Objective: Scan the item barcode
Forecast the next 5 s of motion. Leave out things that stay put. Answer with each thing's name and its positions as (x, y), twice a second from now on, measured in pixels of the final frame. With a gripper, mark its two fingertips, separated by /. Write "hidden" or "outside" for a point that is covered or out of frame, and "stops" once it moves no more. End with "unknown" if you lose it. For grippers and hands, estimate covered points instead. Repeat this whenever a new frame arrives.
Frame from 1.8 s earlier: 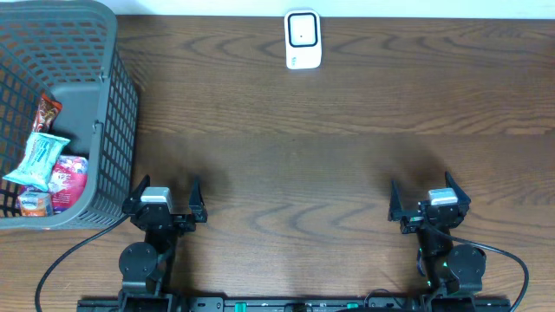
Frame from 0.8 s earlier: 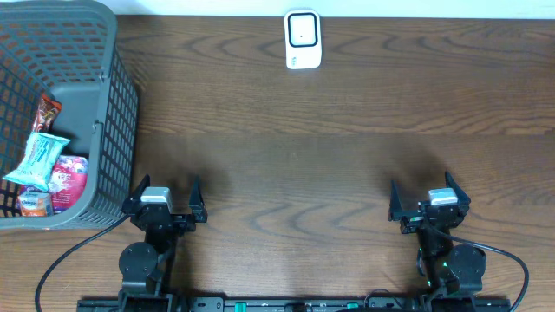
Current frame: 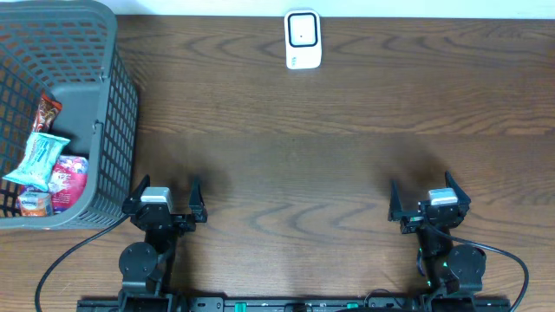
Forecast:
left gripper: (147, 176)/(197, 176) (147, 176)/(197, 176) (147, 176)/(197, 176) (176, 173)/(217, 184) (178, 164)/(217, 188) (119, 109)/(168, 131) (45, 59)/(91, 70) (0, 98)/(34, 113) (7, 110)/(43, 123) (13, 122)/(53, 133) (22, 137)/(63, 144)

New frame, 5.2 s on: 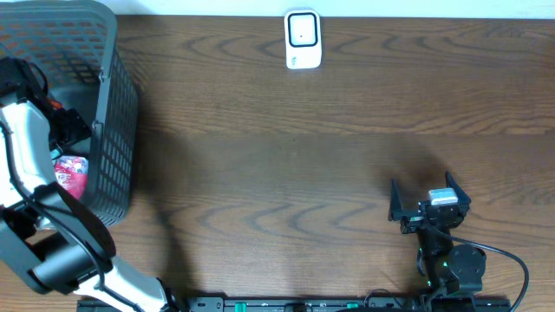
teal wipes packet: (37, 161) hidden hidden hidden (55, 147) (62, 160) (63, 163) (66, 160) hidden hidden (54, 21)
pink and purple pack: (56, 184) (56, 184) (56, 184) (56, 183) (56, 182) (56, 182) (56, 182) (58, 182) (58, 171) (26, 102) (83, 49)
left gripper: (26, 144)/(68, 149) (30, 154)/(66, 156) (42, 156)/(52, 157) (37, 145)/(46, 146) (33, 133)/(47, 136) (37, 141)/(66, 145) (43, 151)/(76, 154) (57, 166)/(71, 167) (55, 152)/(66, 153) (12, 94)/(23, 97) (66, 38)/(76, 42)

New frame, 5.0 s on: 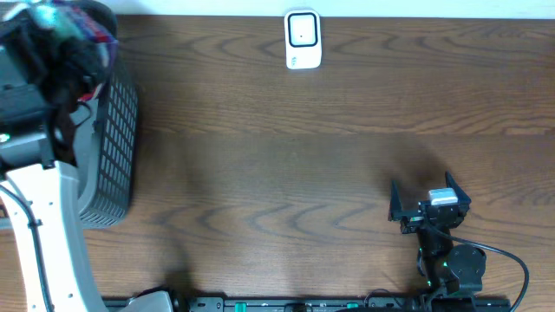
teal wipes packet: (54, 21) (154, 42) (252, 70) (349, 102) (370, 114) stops
pink and purple pack: (83, 49) (168, 72) (253, 110) (301, 129) stops
left gripper: (66, 38)/(76, 42) (156, 57)/(166, 62) (245, 86)/(254, 92) (245, 69)/(260, 101) (246, 76)/(264, 109) (130, 39)/(166, 59) (17, 85)/(54, 100) (11, 114)/(48, 126) (19, 142)/(54, 151) (24, 165)/(57, 170) (23, 181)/(54, 184)

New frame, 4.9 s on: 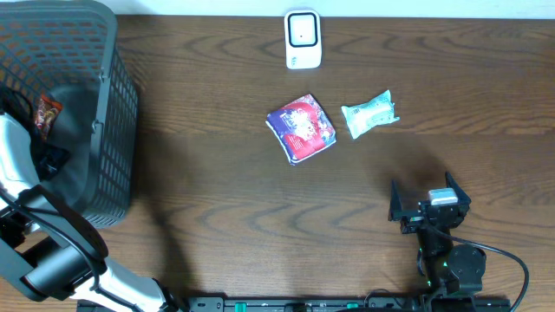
small orange tissue pack: hidden hidden hidden (36, 172) (63, 70) (178, 57) (282, 83) (323, 103) (334, 88) stops
left gripper: (23, 177)/(54, 180) (24, 196)/(54, 198) (27, 200)/(51, 202) (24, 172)/(46, 175) (49, 73)/(70, 82) (165, 56)/(178, 74) (271, 76)/(280, 97) (314, 94)/(324, 113) (286, 76)/(304, 104) (109, 45)/(146, 57) (18, 81)/(54, 91)

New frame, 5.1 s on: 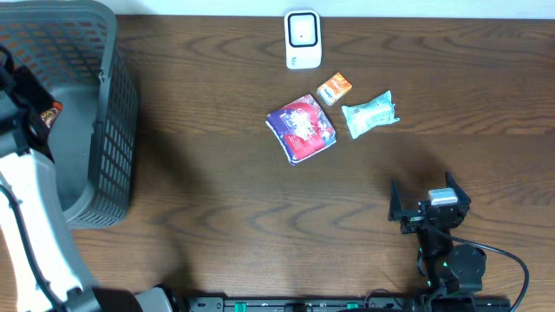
red-brown candy bar: (41, 133) (41, 133) (41, 133) (49, 135) (52, 127) hidden (294, 36) (310, 85) (325, 110) (330, 111) (330, 111)
left gripper: (4, 91)/(39, 102) (21, 125)/(55, 128) (27, 133)/(59, 133) (45, 135)/(54, 134) (48, 128)/(55, 127) (59, 39)/(68, 39) (245, 54)/(253, 58) (302, 87)/(311, 92) (295, 75)/(311, 92) (160, 48)/(196, 64) (21, 83)/(57, 95)

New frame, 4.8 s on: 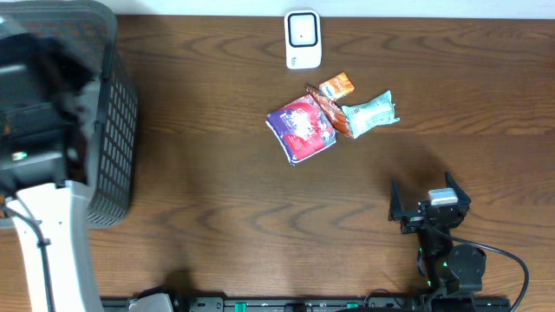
left gripper: (35, 61)/(78, 71) (0, 117)/(24, 130) outside outside outside (168, 65)/(189, 94) (238, 109)/(245, 138) (254, 126)/(258, 150) (252, 134)/(254, 144) stops

